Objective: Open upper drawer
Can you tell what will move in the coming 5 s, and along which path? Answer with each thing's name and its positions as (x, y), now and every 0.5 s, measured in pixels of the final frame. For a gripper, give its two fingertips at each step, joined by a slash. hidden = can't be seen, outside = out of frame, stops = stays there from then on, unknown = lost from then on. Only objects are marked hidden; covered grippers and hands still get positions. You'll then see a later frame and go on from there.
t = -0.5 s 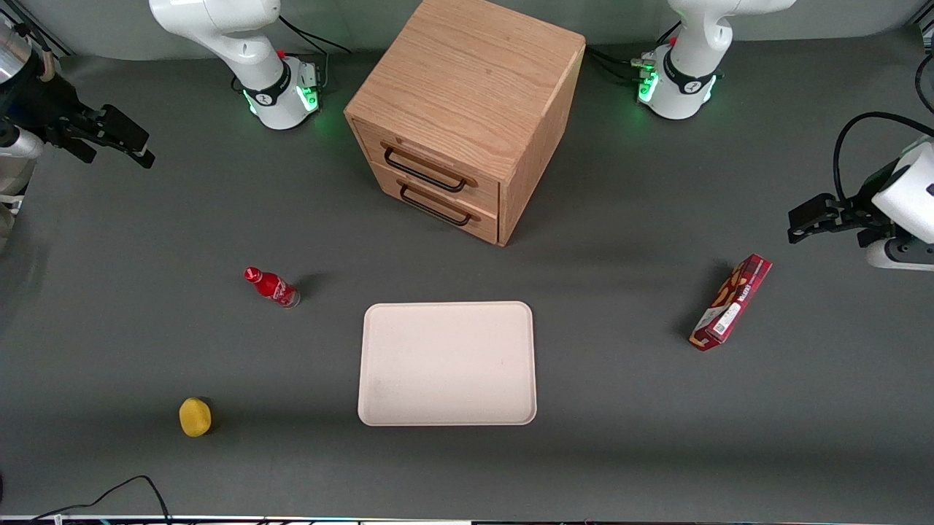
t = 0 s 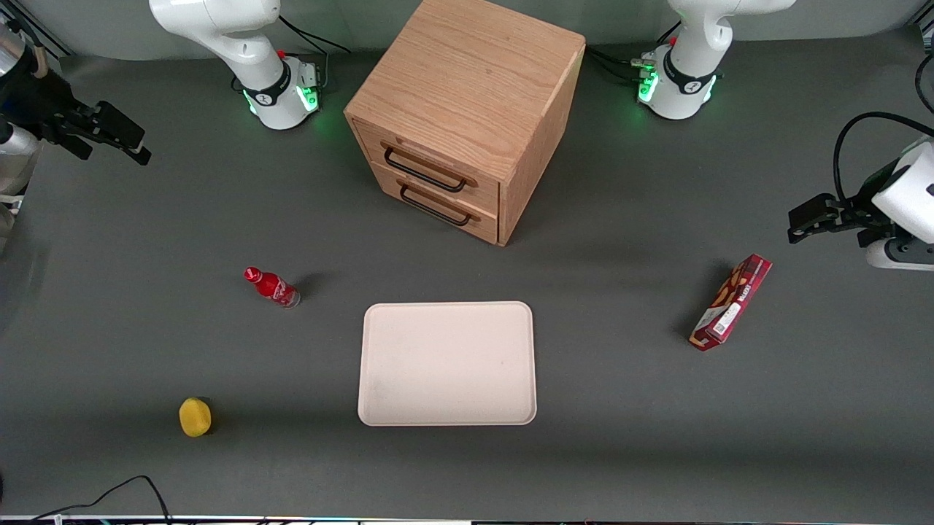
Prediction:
wooden upper drawer with black handle: (461, 104) (461, 104) (461, 104) (461, 104) (461, 104) (461, 104) (461, 104) (461, 104) (457, 109) (437, 144) (423, 169)
gripper: (92, 156)/(146, 161) (130, 142)/(188, 139) (270, 138)/(322, 111) (339, 184)/(367, 137) (387, 193)/(408, 148) (399, 204)/(421, 163) (405, 210)/(427, 171) (404, 214)/(427, 175) (399, 219)/(422, 181) (376, 254)/(401, 216) (361, 278)/(387, 241)

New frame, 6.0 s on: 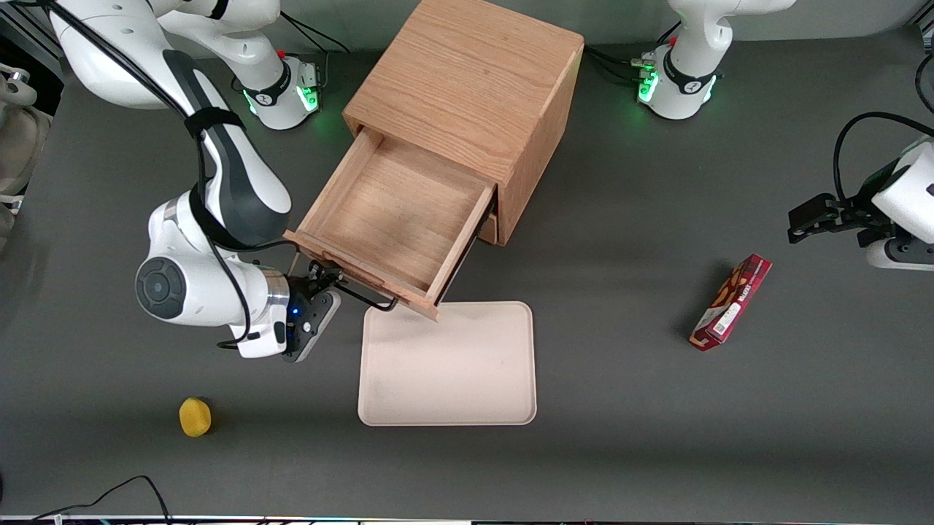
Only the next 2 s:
gripper: (317, 322)/(342, 283) (298, 311)/(322, 269) (239, 242)/(286, 203) (84, 166)/(150, 156) (79, 157)/(135, 156)

